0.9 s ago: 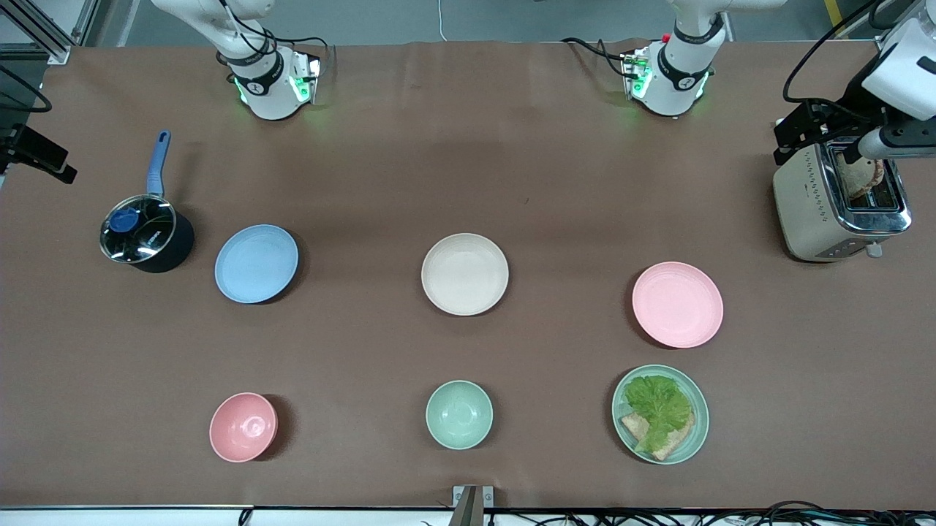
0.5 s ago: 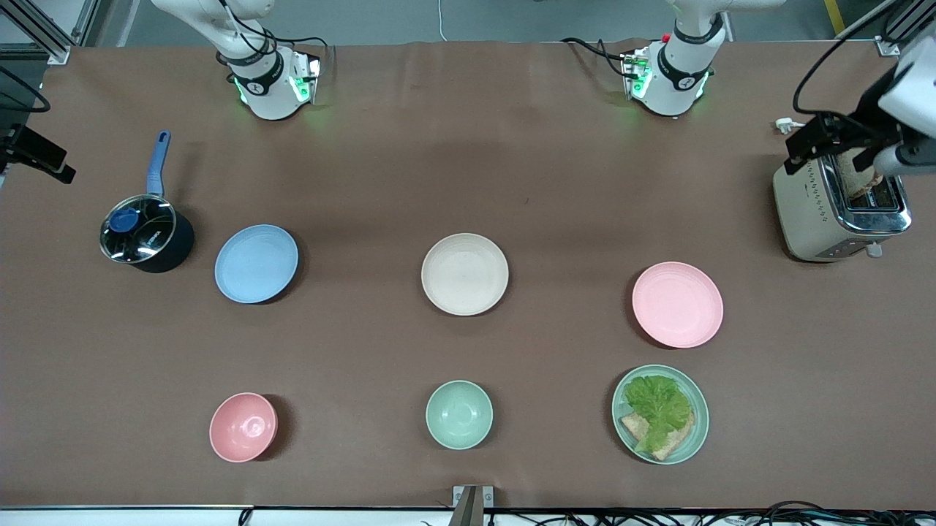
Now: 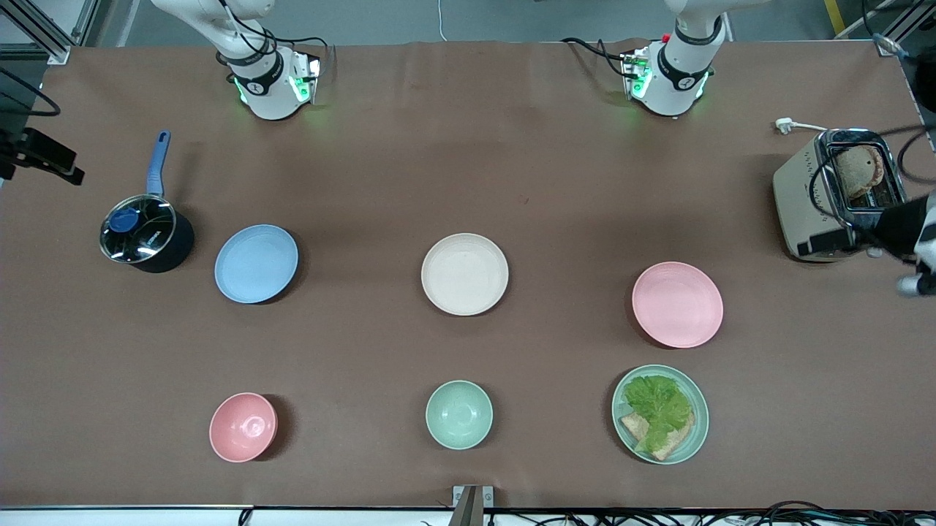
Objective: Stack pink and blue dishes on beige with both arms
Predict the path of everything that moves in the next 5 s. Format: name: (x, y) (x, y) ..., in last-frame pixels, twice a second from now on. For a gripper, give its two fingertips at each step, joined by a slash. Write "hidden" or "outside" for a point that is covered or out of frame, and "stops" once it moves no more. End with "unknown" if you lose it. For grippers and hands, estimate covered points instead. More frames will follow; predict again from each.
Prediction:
pink plate: (677, 304) (677, 304) (677, 304) (677, 304) (678, 301) (622, 290) (559, 277) (497, 265) (478, 266) (467, 270) (465, 272)
blue plate: (256, 263) (256, 263) (256, 263) (256, 263) (256, 263) (258, 266) (260, 269) (261, 273) (325, 276) (401, 279) (422, 275)
robot's left gripper: (800, 250)/(843, 247) (765, 294)/(797, 299) (728, 304)/(751, 311) (711, 305)/(726, 310) (715, 308)/(717, 309) (691, 299)/(692, 300) (594, 270)/(596, 271) (532, 262)/(534, 262) (517, 269)/(519, 269) (509, 269)/(511, 270) (504, 278)/(527, 281)
robot's right gripper: (16, 174)/(80, 180) (114, 257)/(163, 254) (167, 279)/(201, 270) (191, 287)/(222, 277) (208, 286)/(230, 279) (233, 277)/(235, 277) (198, 276)/(200, 276) (206, 277)/(208, 276) (284, 283)/(286, 284) (355, 272)/(357, 272) (379, 267)/(381, 267)

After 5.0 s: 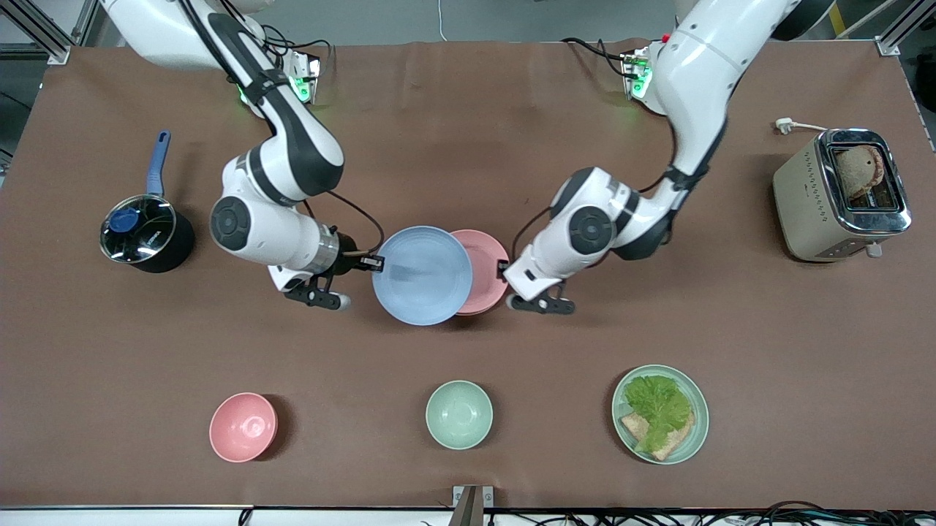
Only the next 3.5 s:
blue plate: (423, 275) (454, 263) (459, 263) (464, 263) stops
robot's left gripper: (504, 279)/(528, 281) (633, 323)/(681, 320) (753, 287)/(818, 284) (799, 202)/(868, 200) (822, 156)/(892, 155) (811, 142)/(879, 141) (807, 136)/(875, 137) (794, 150)/(858, 151)
robot's right gripper: (379, 267)/(381, 267) (412, 254)/(414, 255) (418, 255)/(420, 255) (423, 252)/(426, 253) (406, 256)/(431, 261) (259, 230)/(304, 240) (59, 195)/(116, 206) (30, 172)/(91, 184)

